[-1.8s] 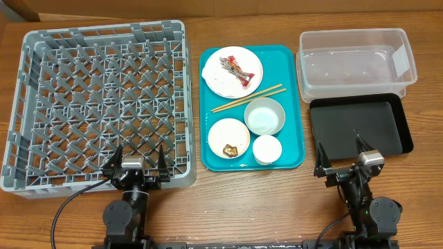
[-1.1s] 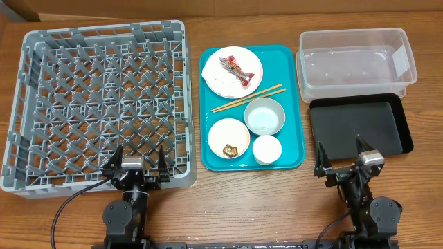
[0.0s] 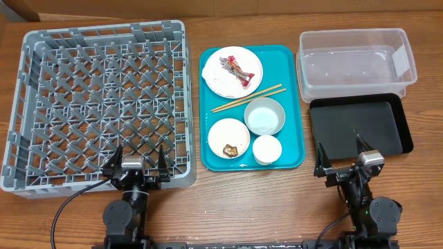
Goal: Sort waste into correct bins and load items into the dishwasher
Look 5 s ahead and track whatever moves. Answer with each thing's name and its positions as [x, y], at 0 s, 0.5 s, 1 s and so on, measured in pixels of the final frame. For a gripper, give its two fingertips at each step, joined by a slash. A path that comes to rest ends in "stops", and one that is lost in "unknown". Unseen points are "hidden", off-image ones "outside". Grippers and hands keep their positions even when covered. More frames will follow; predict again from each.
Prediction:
robot's right gripper: [319, 143]/[356, 137] [319, 143]/[356, 137] [319, 143]/[356, 137] [319, 143]/[356, 137] [325, 141]/[362, 137] [327, 140]/[364, 138] [320, 141]/[358, 133] [315, 145]/[352, 130] [308, 125]/[341, 107] [294, 81]/[321, 73] [266, 79]/[295, 71]

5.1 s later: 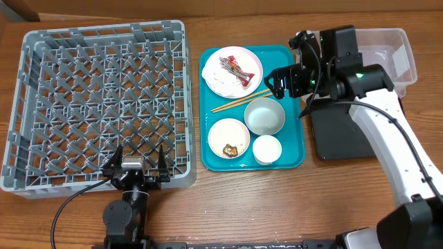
white paper napkin: [223, 76] [223, 76] [223, 76] [223, 76] [223, 74] [231, 62] [278, 22] [354, 39] [339, 63] [336, 68] [336, 68]
red snack wrapper: [237, 71] [237, 71] [237, 71] hidden hidden hidden hidden [361, 60] [362, 76] [362, 79] hidden
robot's right gripper: [266, 82]/[295, 74] [259, 73]/[290, 63] [225, 77]/[253, 61] [221, 86]/[246, 70] [221, 85]/[240, 73] [232, 82]/[232, 81] [303, 15]/[303, 15] [359, 48]/[367, 52] [341, 45]/[363, 58] [336, 40]/[359, 54] [282, 61]/[308, 67]

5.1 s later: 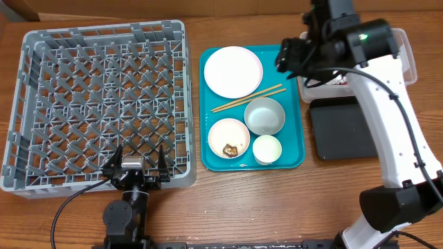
pale pink bowl: [229, 138] [229, 138] [229, 138] [230, 138] [231, 138] [232, 137] [241, 130] [302, 115] [346, 118] [350, 118] [341, 114]
brown food scrap: [230, 150] [230, 150] [231, 150] [232, 150] [233, 150] [235, 147] [243, 141] [303, 125] [349, 127] [355, 129] [347, 134]
white rice: [232, 141] [232, 141] [232, 141] [233, 141] [234, 141] [235, 140] [243, 134] [304, 118] [347, 120] hidden [354, 139]
robot's right gripper: [276, 66]/[302, 71] [250, 88]/[275, 92] [230, 113]/[248, 114] [212, 121]/[226, 122] [206, 135]/[217, 136] [214, 136]/[214, 136] [212, 128]/[213, 128] [290, 104]/[290, 104] [331, 105]/[331, 105] [350, 108]/[350, 108] [349, 107]/[349, 107]

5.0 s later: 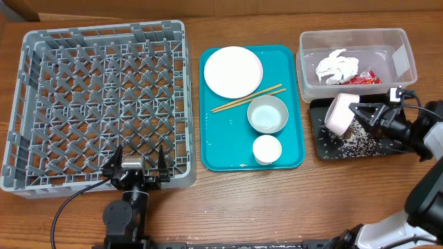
pale pink bowl: [341, 114] [339, 114] [337, 116] [329, 113] [300, 110] [253, 124] [222, 131] stops
white rice: [354, 139] [346, 137] [341, 134] stops
robot's right gripper: [349, 107]/[349, 107] [349, 105]/[349, 105] [350, 106]/[350, 106] [343, 109]/[343, 109] [277, 92]/[277, 92] [213, 130]/[213, 130] [212, 134]/[220, 131] [219, 121]/[230, 119] [273, 128]/[285, 129] [306, 124]/[318, 127] [296, 129]/[308, 132]

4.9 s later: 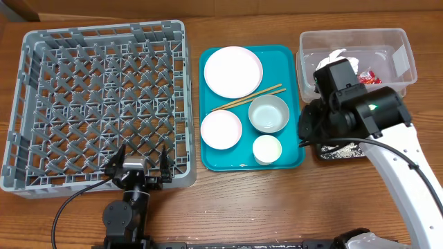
white cup: [267, 150] [267, 150] [267, 150] [267, 150] [267, 150] [260, 145] [236, 117] [223, 113] [214, 120] [206, 128] [198, 136]
robot's left gripper: [127, 145]/[164, 147] [130, 152]/[168, 155] [140, 147]/[175, 149] [143, 147]/[177, 149] [148, 147]/[174, 148] [150, 148]/[178, 146] [176, 139]/[195, 136] [190, 136]/[192, 125] [195, 140]/[193, 130] [195, 140]/[193, 130] [195, 140]/[193, 134]
robot's right gripper: [299, 130]/[311, 133] [288, 132]/[299, 135] [274, 145]/[285, 146] [275, 152]/[286, 154] [280, 150]/[283, 151] [274, 152]/[274, 152] [251, 113]/[251, 113] [238, 114]/[238, 114] [222, 123]/[222, 123] [213, 130]/[213, 130] [210, 132]/[210, 132]

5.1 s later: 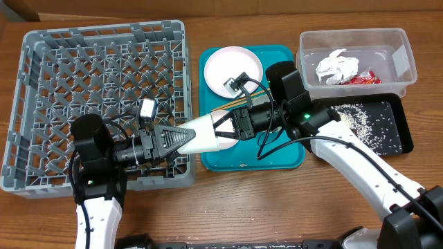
white cup: [198, 136] [196, 132] [185, 119] [160, 134] [149, 147] [159, 153] [169, 160] stops
robot's left gripper: [195, 140]/[193, 134] [194, 137]/[193, 135] [177, 123]/[183, 117] [125, 148]/[144, 135] [144, 153]/[165, 145] [154, 157]/[175, 152] [154, 158]/[181, 152] [154, 136]/[185, 130] [183, 99]/[215, 97] [201, 91]/[233, 97] [205, 92]/[233, 104]
robot's right gripper: [210, 131]/[210, 131] [216, 119]/[222, 116] [250, 102]/[263, 105] [254, 102]/[271, 106] [255, 102]/[273, 107] [256, 103]/[274, 108] [256, 104]/[275, 109] [258, 105]/[274, 109] [273, 115]/[293, 122] [279, 121]/[302, 128] [277, 120]/[306, 129]

